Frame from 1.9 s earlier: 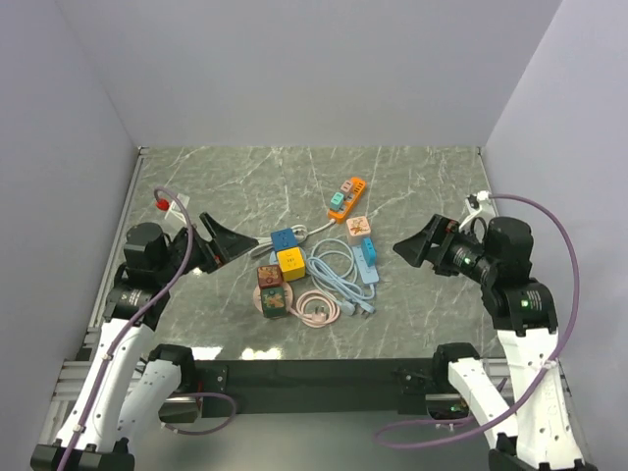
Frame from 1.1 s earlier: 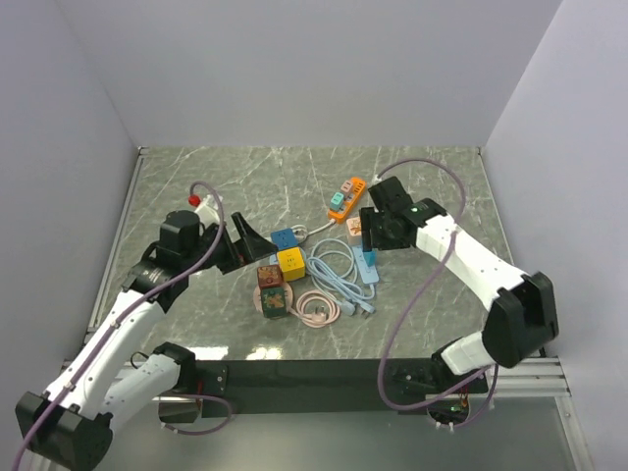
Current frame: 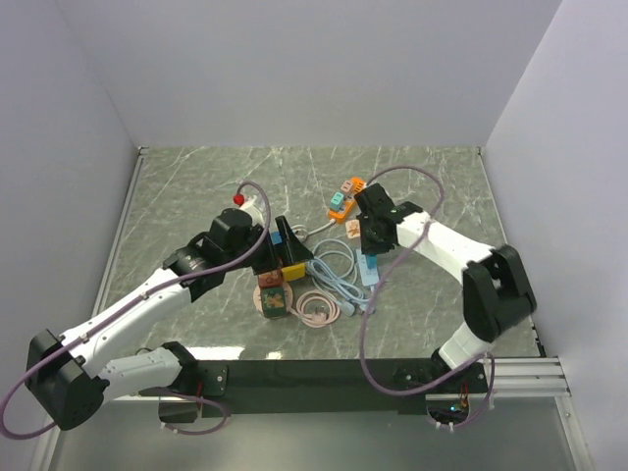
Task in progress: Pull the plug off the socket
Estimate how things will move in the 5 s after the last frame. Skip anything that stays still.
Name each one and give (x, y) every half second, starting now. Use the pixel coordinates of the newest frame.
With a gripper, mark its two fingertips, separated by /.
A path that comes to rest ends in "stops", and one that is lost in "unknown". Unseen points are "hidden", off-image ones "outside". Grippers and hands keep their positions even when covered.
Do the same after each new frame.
small blue plug adapter: (370, 256) (369, 252) (360, 258) (356, 254) (352, 243) (376, 222) (441, 260) (468, 280) (473, 284) (473, 285) hidden
pink cube plug: (357, 231) (351, 224) (343, 232) (337, 230) (331, 242) (328, 251) stops
light blue power strip: (365, 261) (365, 258) (357, 265) stops
robot's left gripper: (286, 262)/(312, 255) (304, 272)/(331, 267) (325, 284)/(352, 283) (319, 293)/(345, 290) (330, 280)/(351, 276) (316, 278)/(335, 272) (293, 264)/(319, 257) (281, 266)/(308, 259) (281, 266)/(308, 259) (278, 266)/(305, 258) (274, 268)/(301, 259)
robot's right gripper: (366, 252)/(372, 252) (364, 246)/(370, 246) (354, 254)/(359, 255) (351, 250)/(354, 252) (346, 244)/(348, 247) (358, 222)/(360, 225) (447, 268)/(451, 271) (475, 280)/(486, 289) (425, 243)/(452, 258) (351, 257)/(372, 256) (322, 247)/(349, 237)

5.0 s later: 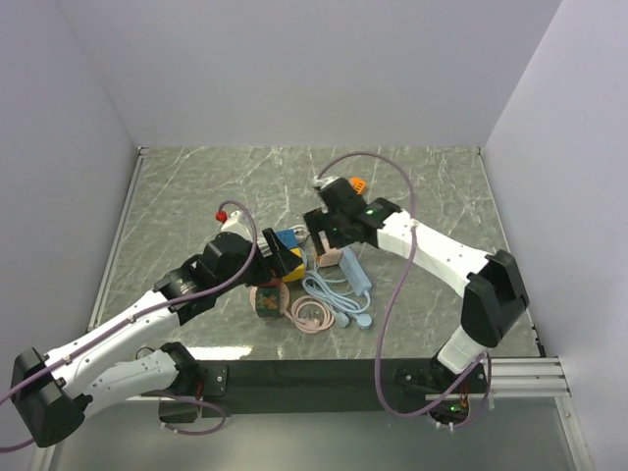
pink cube plug: (328, 252) (328, 253) (328, 253) (342, 241) (350, 236) (346, 216) (344, 214) (348, 220) (347, 230) (352, 237) (368, 228)
light blue power strip: (352, 265) (352, 265) (352, 265) (361, 263) (354, 263) (342, 248) (337, 247) (337, 253) (331, 258) (333, 257) (346, 246)
robot's left gripper: (274, 268)/(300, 259) (261, 271)/(286, 260) (259, 274)/(284, 262) (263, 275)/(289, 264) (289, 273)/(315, 266) (321, 262)/(341, 255) (332, 260)/(348, 254) (340, 262)/(348, 259) (327, 267)/(336, 266) (332, 271)/(342, 270) (338, 261)/(347, 260)
robot's right gripper: (318, 247)/(346, 236) (316, 258)/(340, 242) (318, 257)/(338, 243) (334, 238)/(354, 236) (350, 228)/(362, 241) (350, 205)/(354, 221) (350, 204)/(352, 220) (352, 207)/(361, 227) (359, 216)/(378, 235) (344, 235)/(360, 246) (358, 223)/(371, 236)

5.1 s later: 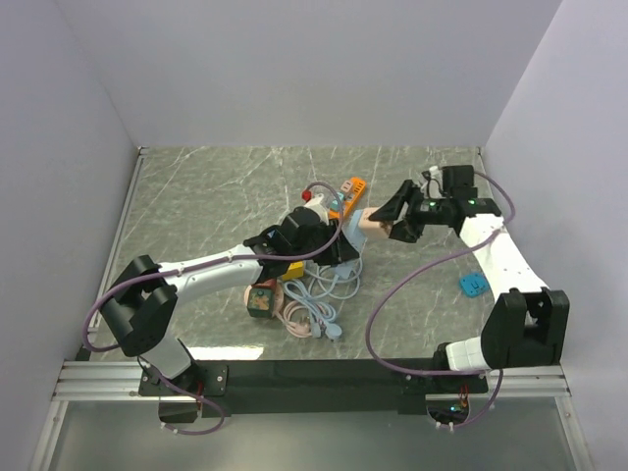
pink cube plug: (374, 224) (384, 226) (410, 238) (448, 252) (450, 251) (451, 250) (457, 252) (465, 255) (451, 246) stops
light blue power strip: (351, 241) (348, 245) (338, 229) (299, 162) (207, 162) (142, 218) (144, 230) (143, 240) stops
robot's left gripper: (347, 255)/(355, 254) (334, 256)/(343, 254) (329, 255)/(338, 253) (321, 167)/(331, 164) (177, 180)/(187, 174) (145, 231)/(154, 225) (142, 242)/(155, 233) (132, 228)/(159, 205) (189, 234)/(217, 217) (197, 252)/(224, 234) (183, 261)/(209, 238)
robot's right gripper: (372, 217)/(382, 232) (386, 217)/(397, 232) (418, 229)/(433, 244) (439, 248)/(454, 263) (443, 248)/(458, 263) (445, 247)/(460, 262) (450, 249)/(464, 263) (463, 245)/(483, 264) (401, 216)/(431, 231) (296, 258)/(328, 255) (240, 292)/(274, 286)

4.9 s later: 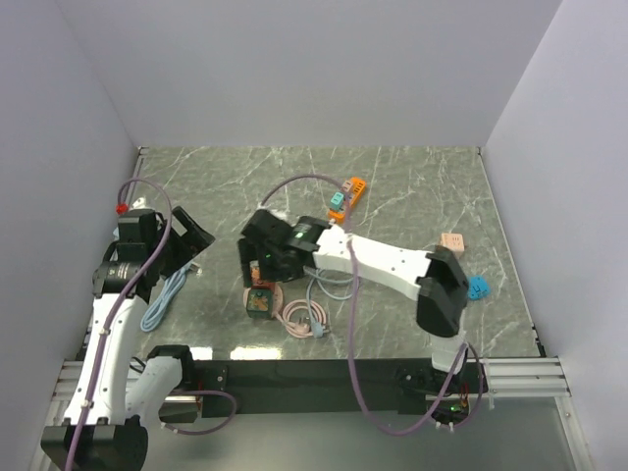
dark green cube plug: (260, 303) (260, 303) (263, 305) (282, 313) (281, 294) (276, 297) (273, 293) (264, 296) (263, 296) (281, 281) (270, 284)
red-brown cube plug: (263, 279) hidden hidden (272, 295) (271, 275) (268, 275) (264, 272) (258, 275) (255, 273) (272, 258) (262, 264)
round pink socket: (263, 297) (263, 297) hidden (273, 319) (270, 301) (265, 303) (261, 299) (254, 300) (250, 299) (265, 286) (257, 292)
robot's left gripper: (185, 259)/(212, 237) (180, 267)/(206, 242) (181, 277)/(207, 253) (214, 283)/(238, 266) (235, 304)/(255, 284) (242, 304)/(258, 287) (245, 294)/(252, 287) (238, 294)/(246, 288) (234, 292)/(242, 287) (250, 276)/(257, 270) (240, 284)/(248, 279)
robot's right gripper: (248, 285)/(282, 280) (248, 305)/(281, 302) (249, 310)/(273, 310) (273, 316)/(295, 314) (273, 295)/(294, 296) (264, 299)/(285, 300) (260, 296)/(281, 297) (249, 303)/(275, 303) (250, 302)/(271, 304) (275, 282)/(292, 287) (258, 292)/(279, 292)

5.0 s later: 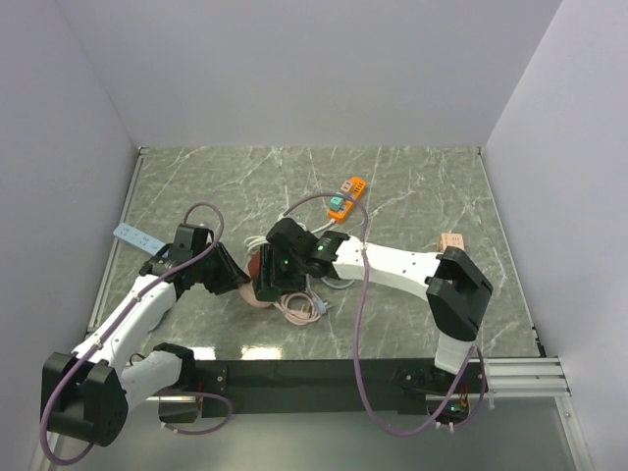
pink cube plug: (451, 246) (451, 246) hidden hidden (447, 235) stops
dark green cube plug: (268, 286) (303, 264) (404, 244) (445, 265) (451, 254) hidden (472, 248) stops
red-brown cube plug: (262, 264) (264, 270) (258, 263) (255, 260) (257, 261) (264, 269) (273, 273) (277, 273) stops
robot's left gripper: (240, 284)/(248, 278) (239, 286)/(247, 280) (234, 278)/(242, 272) (228, 276)/(236, 270) (228, 276)/(237, 270) (237, 284)/(245, 279) (247, 282)/(254, 278) (250, 286)/(257, 282) (250, 281)/(257, 277) (243, 281)/(262, 269) (245, 287)/(264, 277)
robot's right gripper: (258, 292)/(279, 292) (292, 268)/(309, 274) (400, 238)/(418, 251) (437, 267)/(455, 280) (447, 248)/(462, 261) (430, 228)/(455, 249) (314, 262)/(338, 267) (270, 262)/(297, 267) (264, 272)/(287, 275) stops

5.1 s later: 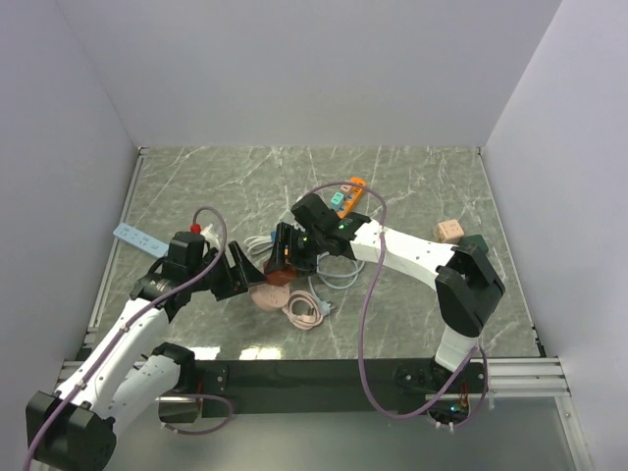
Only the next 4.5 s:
red-brown cube plug: (281, 271) (281, 267) (289, 264) (297, 261) (390, 230) (435, 251) (446, 259) (439, 260) (426, 265) (426, 265)
round pink socket: (270, 294) (268, 290) (267, 286) (266, 282) (246, 270) (174, 243) (149, 236) (156, 228) (171, 217) (171, 217)
robot's left gripper: (247, 288)/(266, 278) (263, 291)/(272, 288) (269, 281)/(277, 277) (265, 287)/(273, 283) (244, 281)/(253, 276) (169, 235)/(179, 227) (143, 243)/(149, 234) (141, 240)/(152, 224) (140, 244)/(151, 225) (197, 252)/(215, 231)
robot's right gripper: (267, 271)/(286, 276) (265, 267)/(284, 273) (277, 256)/(294, 263) (276, 264)/(293, 270) (375, 224)/(392, 235) (431, 250)/(449, 263) (439, 255)/(455, 269) (431, 254)/(449, 268) (418, 241)/(438, 257) (328, 246)/(358, 244)

